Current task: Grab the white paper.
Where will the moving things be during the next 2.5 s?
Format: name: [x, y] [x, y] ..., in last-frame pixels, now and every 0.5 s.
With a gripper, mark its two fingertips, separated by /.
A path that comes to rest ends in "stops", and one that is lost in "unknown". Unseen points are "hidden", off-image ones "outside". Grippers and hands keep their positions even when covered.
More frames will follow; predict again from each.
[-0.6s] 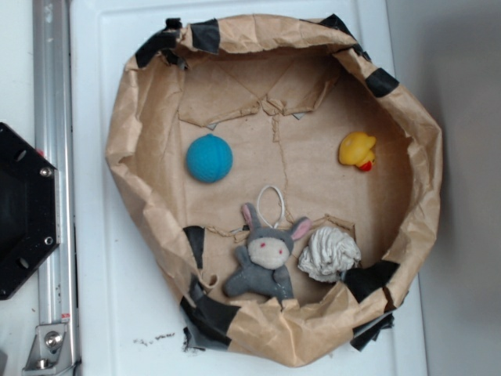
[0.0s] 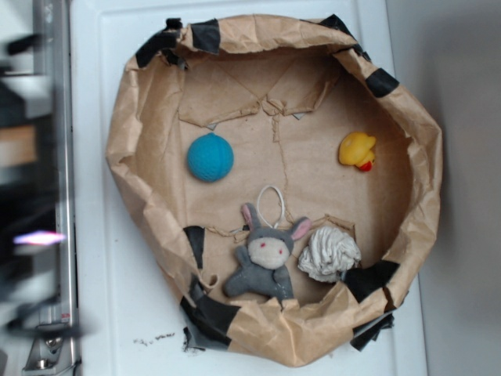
robot's right gripper: [38, 135]/[39, 259] [250, 137]/[234, 236] [336, 146]/[307, 222] [330, 220]/[292, 287] [357, 233]/[323, 294] [354, 216]/[335, 261]

